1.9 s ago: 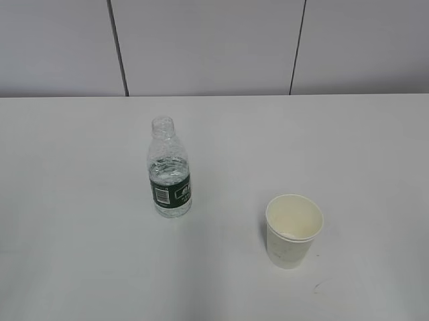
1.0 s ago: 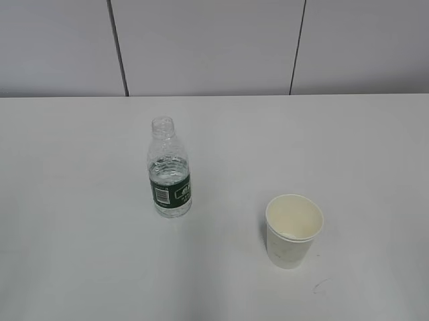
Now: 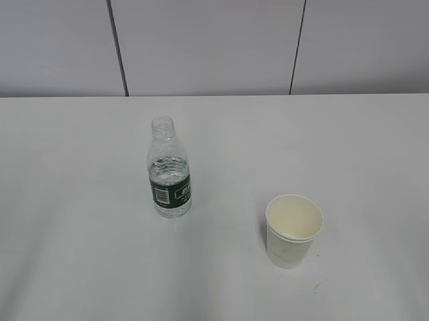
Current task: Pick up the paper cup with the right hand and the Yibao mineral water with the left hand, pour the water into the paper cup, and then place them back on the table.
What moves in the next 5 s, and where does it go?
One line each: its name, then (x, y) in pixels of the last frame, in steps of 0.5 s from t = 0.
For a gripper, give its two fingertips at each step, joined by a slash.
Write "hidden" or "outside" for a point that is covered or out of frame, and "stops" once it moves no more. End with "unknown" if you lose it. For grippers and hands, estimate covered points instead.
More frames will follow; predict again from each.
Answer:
robot's left gripper: outside outside outside (11, 96)/(47, 100) (28, 108)/(63, 111) (25, 142)/(58, 144) (65, 168)/(93, 178) (89, 205)/(113, 217) stops
robot's right gripper: outside outside outside outside (385, 130)/outside (371, 152)/(413, 138) (351, 215)/(388, 196) (333, 296)/(362, 271) (300, 268)/(324, 239) (277, 271)/(299, 240) (269, 257)/(290, 226)

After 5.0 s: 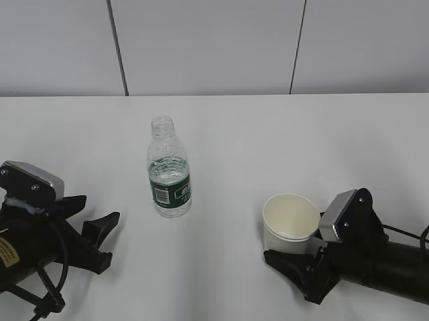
clear water bottle with green label: (170, 170) (170, 170) (170, 170) (170, 170) (169, 169) (166, 167) (160, 147) (158, 130) (162, 128) (164, 132) (165, 134)
white paper cup: (290, 229) (290, 227) (290, 225) (290, 225) (289, 226) (279, 218) (263, 197) (247, 184) (228, 189) (213, 192) (209, 196)
robot's left gripper: (90, 204)/(113, 216) (96, 202)/(119, 215) (127, 176)/(155, 196) (156, 176)/(181, 195) (163, 174)/(187, 190) (166, 172)/(184, 184) (160, 156)/(175, 167) (159, 122)/(173, 137) (160, 118)/(172, 137) (160, 117)/(169, 136) (161, 117)/(166, 136)
robot's right gripper: (269, 258)/(290, 226) (269, 250)/(286, 225) (269, 250)/(286, 225) (269, 250)/(286, 225) (269, 250)/(286, 225) (259, 245)/(273, 217) (244, 224)/(257, 197) (225, 208)/(236, 182) (215, 216)/(222, 189) (200, 226)/(204, 197) (201, 225)/(204, 197)

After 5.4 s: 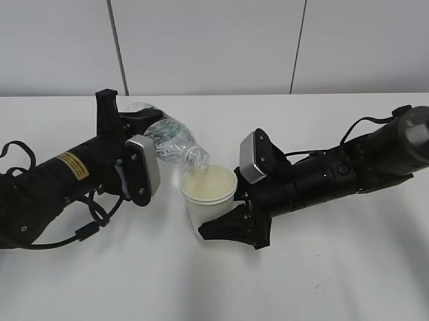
clear water bottle with green label: (166, 135) (166, 136) (165, 136) (165, 137) (165, 137) (165, 137) (166, 136) (166, 134) (148, 140) (155, 166) (163, 175)
white paper cup: (210, 201) (212, 207) (213, 213) (213, 216) (214, 218) (214, 219) (214, 217) (212, 209) (214, 195) (225, 157) (234, 157)
robot's left gripper: (161, 116)/(164, 135) (161, 116)/(163, 134) (162, 116)/(163, 134) (162, 116)/(163, 133) (163, 116)/(162, 133) (163, 115)/(163, 132) (163, 114)/(163, 131) (168, 117)/(177, 136) (142, 148)/(158, 157) (158, 173)/(172, 183) (163, 184)/(176, 195)
robot's right gripper: (202, 230)/(205, 202) (207, 235)/(210, 207) (210, 244)/(211, 215) (211, 247)/(212, 218) (213, 250)/(213, 221) (213, 250)/(213, 221) (213, 250)/(213, 221) (208, 238)/(210, 208) (206, 222)/(210, 193) (216, 177)/(230, 155) (220, 172)/(238, 155)

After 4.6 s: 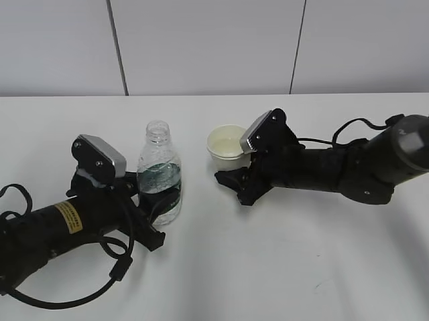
clear water bottle with green label: (160, 175) (163, 175) (162, 172) (161, 172) (158, 165) stops
robot's left gripper: (161, 180)/(175, 191) (165, 183)/(178, 194) (163, 179)/(181, 192) (147, 196)/(172, 213) (112, 171)/(141, 184) (47, 159)/(80, 165) (23, 144)/(56, 149) (29, 140)/(61, 145) (26, 135)/(57, 140) (2, 139)/(34, 143) outside/(17, 148)
robot's right gripper: (219, 176)/(234, 155) (220, 173)/(238, 156) (219, 175)/(238, 159) (220, 186)/(244, 166) (271, 173)/(298, 160) (316, 157)/(345, 151) (329, 149)/(358, 144) (345, 151)/(375, 146) (369, 141)/(402, 135) (380, 137)/(415, 132) (386, 115)/(423, 110)

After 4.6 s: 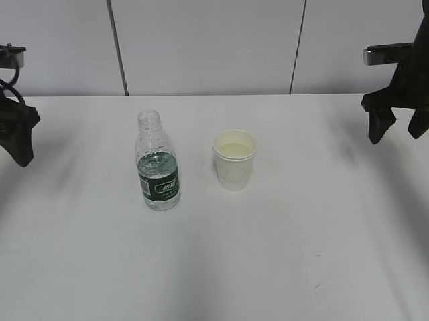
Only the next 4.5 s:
robot's left gripper: outside/(25, 154) outside/(4, 148) outside outside stops
robot's right gripper: (380, 138)/(415, 133) (399, 104)/outside outside outside outside stops

